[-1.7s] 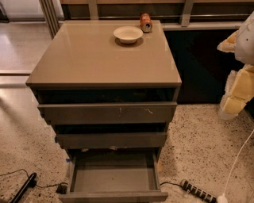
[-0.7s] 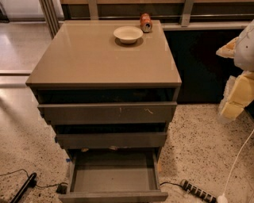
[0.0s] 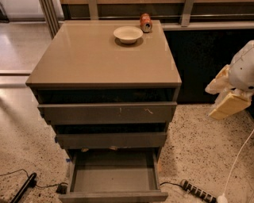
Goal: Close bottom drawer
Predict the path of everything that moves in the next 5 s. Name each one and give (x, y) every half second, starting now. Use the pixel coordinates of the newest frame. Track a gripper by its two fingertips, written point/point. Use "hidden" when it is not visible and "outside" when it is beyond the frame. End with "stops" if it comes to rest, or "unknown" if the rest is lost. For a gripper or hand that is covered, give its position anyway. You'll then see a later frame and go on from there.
robot gripper with yellow fingers: (206, 90)/(210, 115) (206, 103)/(208, 112) (205, 109)/(207, 112) (202, 117)/(204, 121) (196, 139)/(198, 143) (192, 153)/(194, 157) (188, 164)/(189, 168) (181, 178)/(183, 182) (177, 192)/(178, 196) (175, 199)/(176, 201) (168, 194)/(170, 196)

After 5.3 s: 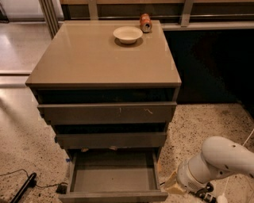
robot gripper with yellow fingers: (163, 186)/(164, 190) (162, 186)/(163, 190) (161, 186)/(162, 190) (161, 194)/(163, 196) (162, 201)/(163, 201) (162, 201)/(163, 201) (160, 201)/(162, 201) (157, 193)/(158, 196) (156, 190)/(158, 193) (155, 195)/(156, 198) (154, 201)/(155, 201)

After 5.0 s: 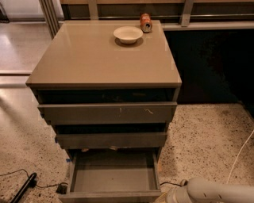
grey drawer: (114, 176) (114, 176) (114, 176) (114, 175) (114, 175) (114, 175) (114, 175) (114, 171) (114, 163) stops
robot gripper with yellow fingers: (154, 201)/(155, 201) (153, 201)/(155, 201) (150, 201)/(152, 201) (146, 199)/(147, 201) (144, 197)/(145, 200) (144, 197)/(145, 200) (144, 197)/(145, 200) (149, 193)/(142, 201) (158, 188)/(145, 201) (153, 190)/(143, 201) (148, 193)/(142, 201)

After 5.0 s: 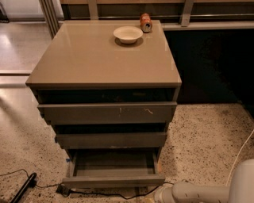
grey drawer: (114, 163) (114, 163) (114, 163) (114, 163) (114, 163) (114, 163) (114, 157) stops
robot gripper with yellow fingers: (148, 193)/(142, 201) (144, 194)/(144, 197) (141, 186)/(142, 189) (141, 186)/(142, 189) (141, 186)/(142, 189) (146, 184)/(137, 192) (155, 178)/(135, 198) (154, 179)/(135, 197) (148, 182)/(139, 192) (142, 186)/(142, 188) (140, 184)/(140, 186)

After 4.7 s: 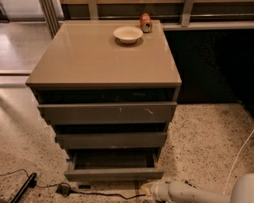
grey drawer: (114, 157) (114, 157) (114, 154) (114, 152) (114, 151) (114, 150) (114, 149) (114, 149) (114, 146) stops
robot gripper with yellow fingers: (141, 186)/(142, 188) (140, 183)/(140, 185) (138, 177)/(138, 179) (136, 172)/(136, 174) (136, 170)/(136, 173) (136, 169)/(135, 171) (138, 167)/(133, 172) (143, 165)/(131, 175) (150, 163)/(129, 179) (143, 165)/(130, 174) (136, 168)/(136, 170)

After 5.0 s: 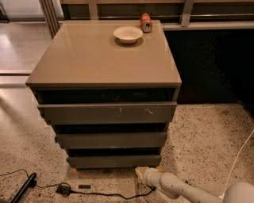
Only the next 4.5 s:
robot gripper with yellow fingers: (136, 168)/(136, 170) (137, 168)/(136, 170) (137, 164)/(136, 166) (135, 160)/(135, 162) (135, 159)/(134, 161) (138, 162)/(137, 164) (143, 167)/(142, 169) (146, 172)/(145, 174) (146, 172)/(145, 174) (158, 170)/(139, 180)

